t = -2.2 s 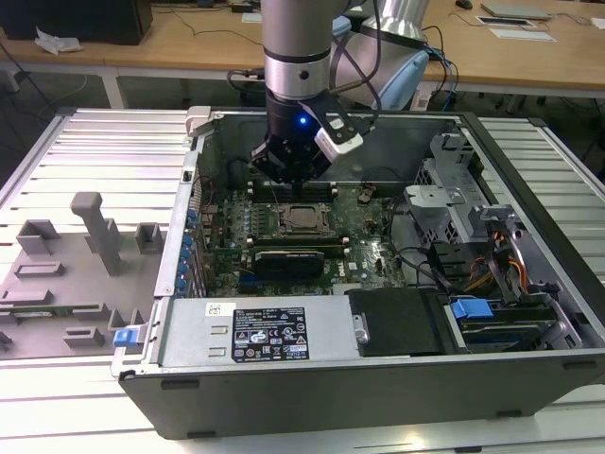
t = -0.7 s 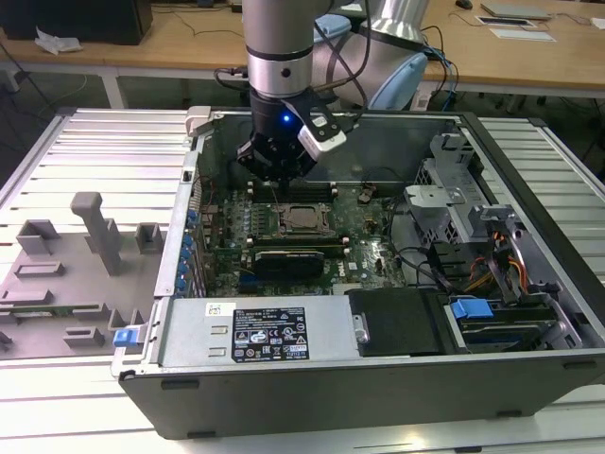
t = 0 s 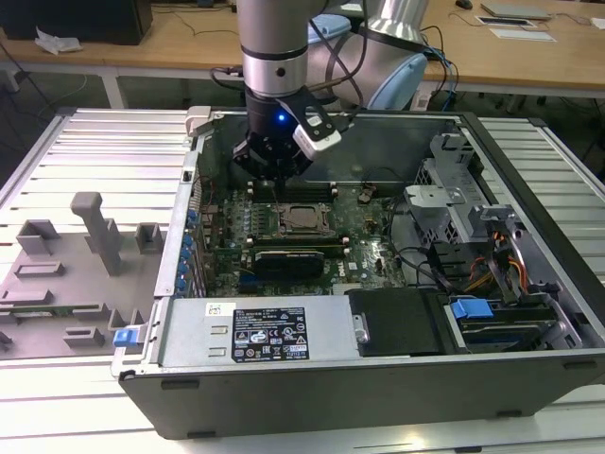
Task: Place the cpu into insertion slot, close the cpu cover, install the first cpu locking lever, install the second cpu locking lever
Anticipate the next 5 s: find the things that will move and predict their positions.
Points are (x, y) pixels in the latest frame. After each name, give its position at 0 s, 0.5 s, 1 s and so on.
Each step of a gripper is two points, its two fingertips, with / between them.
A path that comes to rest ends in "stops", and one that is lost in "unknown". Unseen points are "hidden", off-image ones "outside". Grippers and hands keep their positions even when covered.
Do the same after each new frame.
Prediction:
metal cpu locking lever: (274, 192) (274, 192) (274, 192) (274, 192) (276, 192) (278, 192) (281, 191) (283, 191) (288, 192) (293, 194) (298, 195)
gripper: (280, 196)/(280, 196) (276, 196)/(276, 196) (268, 196)/(267, 196) (261, 191)/(260, 191) (260, 181)/(259, 181) (260, 179)/(259, 179) (266, 180)/(266, 180) (279, 181)/(279, 181) (291, 182)/(290, 182) (297, 183)/(297, 183) (301, 183)/(301, 183)

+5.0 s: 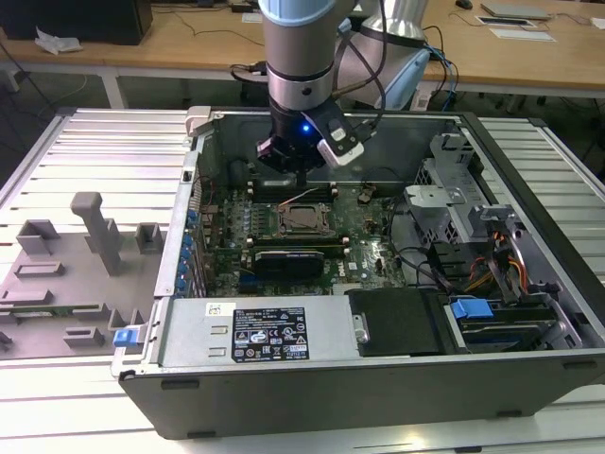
gripper: (301, 183)/(301, 183) (304, 187)/(303, 187) (305, 189)/(304, 189) (304, 189)/(304, 189) (305, 190)/(304, 191) (306, 193)/(306, 193) stops

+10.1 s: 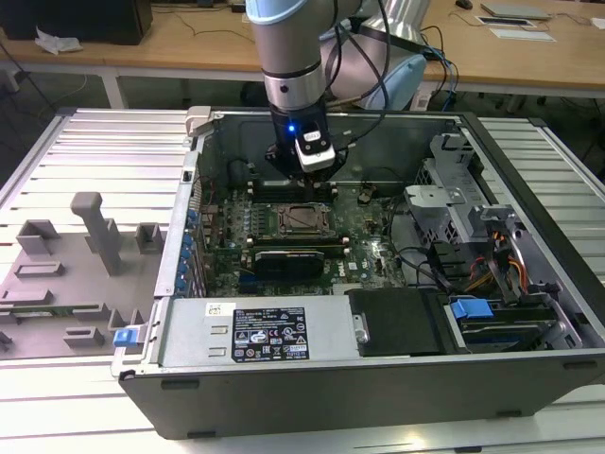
gripper: (312, 197)/(312, 197) (313, 194)/(313, 194) (308, 196)/(308, 195) (303, 197)/(302, 197) (303, 202)/(303, 201) (304, 208)/(304, 208) (303, 210)/(303, 210) (303, 210)/(303, 210) (304, 213)/(303, 213) (304, 210)/(304, 210) (305, 207)/(304, 207)

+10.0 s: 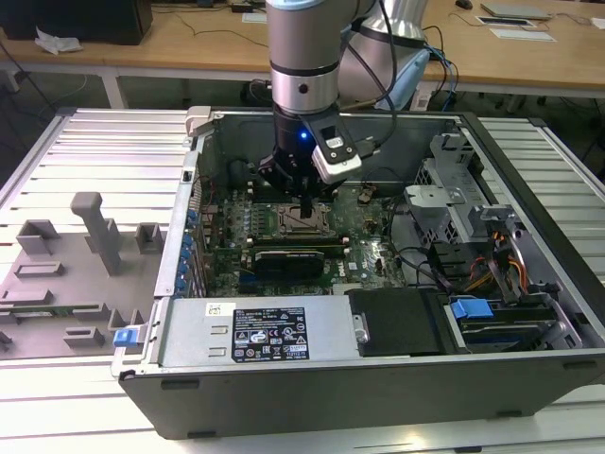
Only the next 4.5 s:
gripper: (306, 215)/(306, 215) (302, 220)/(302, 220) (299, 222)/(299, 222) (297, 222)/(296, 222) (293, 227)/(293, 227) (289, 230)/(288, 230) (281, 230)/(281, 230) stops

